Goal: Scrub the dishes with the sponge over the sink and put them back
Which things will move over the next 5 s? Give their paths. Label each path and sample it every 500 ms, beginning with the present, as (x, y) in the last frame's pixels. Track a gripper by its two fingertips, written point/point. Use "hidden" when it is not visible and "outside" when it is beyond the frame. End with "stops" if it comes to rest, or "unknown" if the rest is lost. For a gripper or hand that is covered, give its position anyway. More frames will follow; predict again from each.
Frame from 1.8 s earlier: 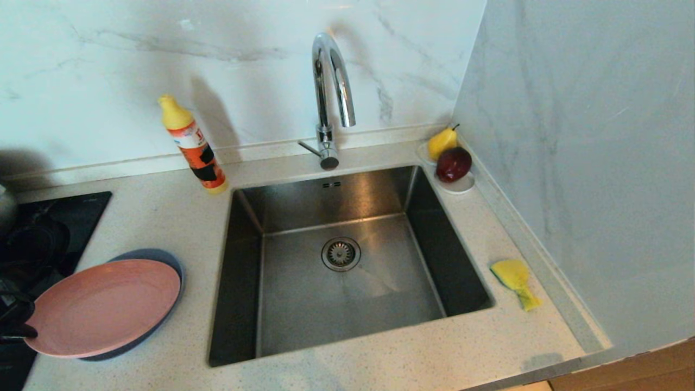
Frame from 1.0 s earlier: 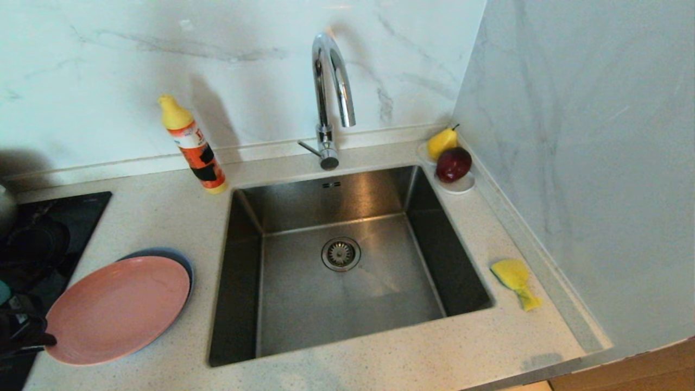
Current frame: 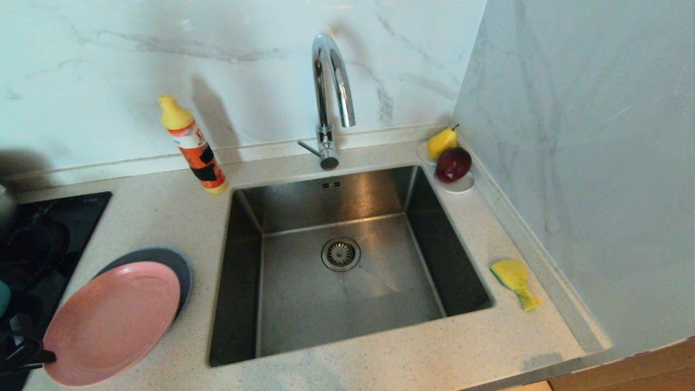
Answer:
robot's left gripper: (46, 364)/(47, 364) (48, 363)/(49, 362) (31, 360)/(58, 341) (16, 357)/(64, 319) outside/(55, 305) (2, 349)/(53, 309) (51, 372)/(53, 370) (67, 372)/(68, 371) (74, 363)/(75, 362) (78, 364)/(79, 363) (86, 361)/(86, 361)

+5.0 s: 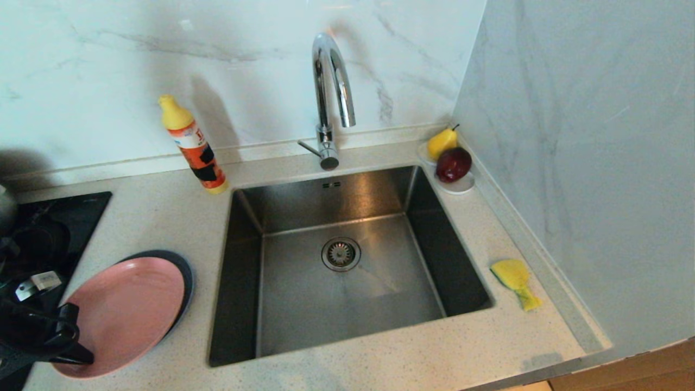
pink plate: (117, 317) (125, 316) (118, 324) (102, 332) (96, 332) stops
dark blue plate: (128, 303) (130, 309) (121, 319) (105, 329) (100, 330) stops
robot's left gripper: (86, 361)/(86, 361) (84, 351)/(85, 350) (70, 350)/(71, 350) (46, 346)/(47, 346) (19, 317)/(20, 316) outside outside outside outside/(14, 283) outside/(23, 290) outside/(19, 301)

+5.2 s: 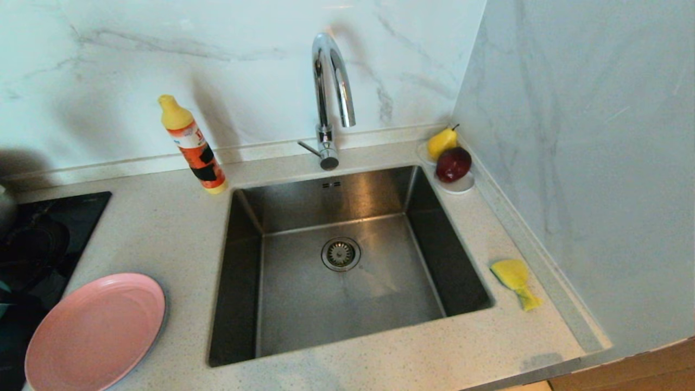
teal bowl: (0, 296) (0, 305) hidden (41, 274) (85, 290) (95, 293) (100, 300) stops
robot's left gripper: outside/(11, 301) outside outside (79, 260)/(80, 260) (123, 280)/(124, 280) (133, 287)/(134, 287) (132, 291)/(136, 291) (110, 272)/(151, 266) (78, 215)/(115, 208) (66, 151)/(68, 151) outside

